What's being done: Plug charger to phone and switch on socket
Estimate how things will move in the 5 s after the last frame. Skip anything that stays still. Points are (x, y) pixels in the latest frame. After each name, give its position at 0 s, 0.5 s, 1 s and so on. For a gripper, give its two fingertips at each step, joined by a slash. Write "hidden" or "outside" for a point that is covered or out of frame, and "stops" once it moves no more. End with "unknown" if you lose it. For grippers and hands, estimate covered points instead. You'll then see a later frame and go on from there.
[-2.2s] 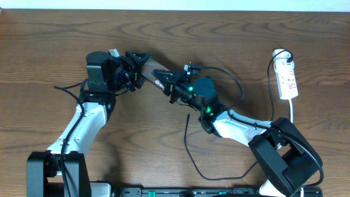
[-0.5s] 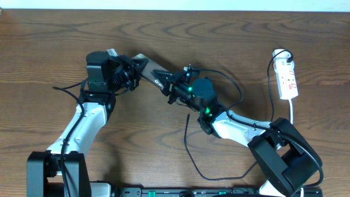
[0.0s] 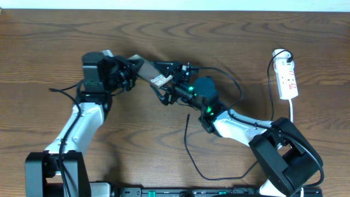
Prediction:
Galaxy smartphone: (150, 71) (122, 78) (119, 84) stops
robot's left gripper: (140, 61)/(140, 60) (119, 65)/(119, 64) (122, 68)/(122, 68) stops
robot's right gripper: (155, 62)/(153, 83) (176, 59)/(179, 71) (168, 76)/(180, 86) (181, 104)/(206, 109) (181, 113)/(205, 119) (181, 120)/(199, 123) (184, 120)/(196, 123) (185, 121)/(195, 123) (186, 121)/(192, 122) (187, 121)/(191, 122) (189, 123)/(190, 123)

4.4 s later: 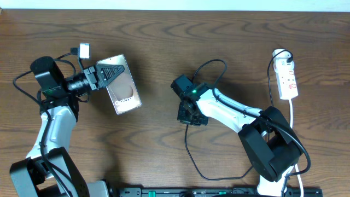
black charger cable: (256, 163) (257, 163) (257, 164) (254, 164) (250, 166) (247, 164) (257, 170) (265, 174) (258, 170) (252, 165) (247, 156)
robot's right gripper: (187, 121)/(191, 122) (188, 122)/(190, 122) (188, 125)/(188, 125) (182, 127)/(182, 127) (160, 135)/(160, 135) (155, 132)/(155, 132) (176, 136)/(176, 136) (190, 146)/(190, 146) (186, 149)/(186, 149) (159, 133)/(159, 133) (149, 121)/(149, 121)

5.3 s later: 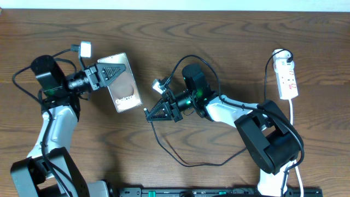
Galaxy smartphone: (120, 83) (125, 81) (126, 80) (128, 79) (130, 78) (132, 78) stops
robot's left gripper: (124, 67)/(124, 67) (129, 64)/(130, 65) (129, 64)/(129, 64) (135, 65)/(135, 65) (136, 63)/(137, 63) (136, 62)/(136, 62) (136, 62)/(137, 62) stops

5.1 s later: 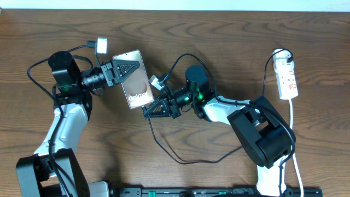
Galaxy smartphone: (133, 79) (132, 78) (132, 79) (129, 79) (103, 86) (106, 97) (111, 106) (115, 109) (117, 110) (121, 110) (122, 110)
black charger cable: (242, 147) (240, 144) (239, 144) (238, 143) (229, 142) (229, 144) (231, 146) (232, 148) (235, 149) (239, 151) (240, 151)
robot's left gripper: (138, 64)/(138, 64) (137, 62)/(137, 63) (136, 62)/(136, 62) (134, 64)/(134, 64) (101, 71)/(101, 71) (102, 87)/(102, 87) (108, 96)/(108, 95) (111, 99)/(111, 98) (109, 102)/(113, 92) (107, 110)/(114, 93) (104, 118)/(113, 99)
robot's right gripper: (145, 114)/(145, 114) (143, 112)/(143, 112) (142, 111)/(142, 111) (142, 107)/(141, 98) (158, 88)/(160, 86) (166, 91)/(181, 98) (183, 79)/(206, 82) (187, 81)/(211, 84) stops

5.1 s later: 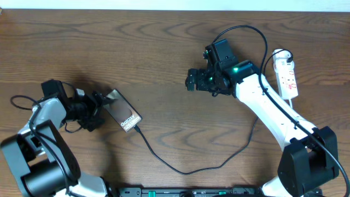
robot's left gripper: (102, 120)/(111, 101) (93, 111)/(111, 99) (117, 88)/(139, 89) (125, 87)/(148, 90) (121, 91)/(144, 92) (121, 91)/(144, 92) (121, 92)/(144, 94) stops
robot's right gripper: (187, 83)/(211, 86) (200, 81)/(226, 85) (281, 55)/(308, 68) (291, 63)/(310, 75) (287, 65)/(306, 72) (276, 70)/(294, 76) (273, 69)/(292, 74) (273, 68)/(292, 73) (273, 67)/(292, 72) (272, 65)/(290, 70) (273, 67)/(291, 73)

